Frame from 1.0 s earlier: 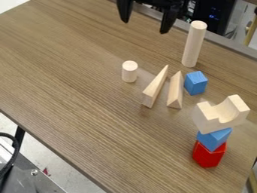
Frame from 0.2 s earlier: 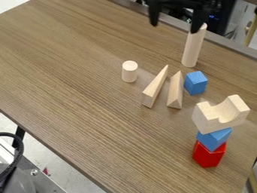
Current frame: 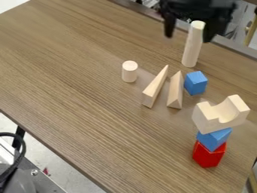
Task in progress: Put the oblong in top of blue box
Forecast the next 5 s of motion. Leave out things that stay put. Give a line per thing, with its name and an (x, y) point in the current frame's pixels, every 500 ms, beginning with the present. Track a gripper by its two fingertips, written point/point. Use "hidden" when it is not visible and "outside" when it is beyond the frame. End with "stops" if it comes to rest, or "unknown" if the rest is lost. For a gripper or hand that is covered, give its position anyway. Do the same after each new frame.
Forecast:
tall wooden cylinder: (194, 44) (194, 44) (194, 44) (194, 44) (194, 44) (190, 41) (186, 36) (193, 34) (207, 33) (205, 37) (205, 45)
black robot gripper: (169, 37)/(206, 41) (187, 63)/(222, 64) (194, 66)/(227, 66) (192, 49)/(223, 52) (179, 40)/(208, 44) (180, 36)/(203, 39) (181, 31)/(200, 33) (190, 28)/(208, 30) (203, 25)/(223, 29) (201, 30)/(220, 34) (200, 38)/(222, 41)

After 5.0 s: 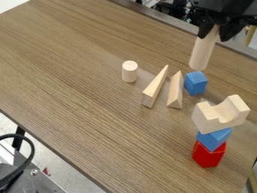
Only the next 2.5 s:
tall wooden cylinder: (205, 45) (207, 54) (203, 58) (202, 60) (205, 57) (206, 58)
black robot gripper: (200, 38)/(222, 41) (202, 47)/(224, 50) (199, 52)/(220, 56) (197, 54)/(219, 58) (200, 51)/(222, 55) (201, 52)/(223, 55)

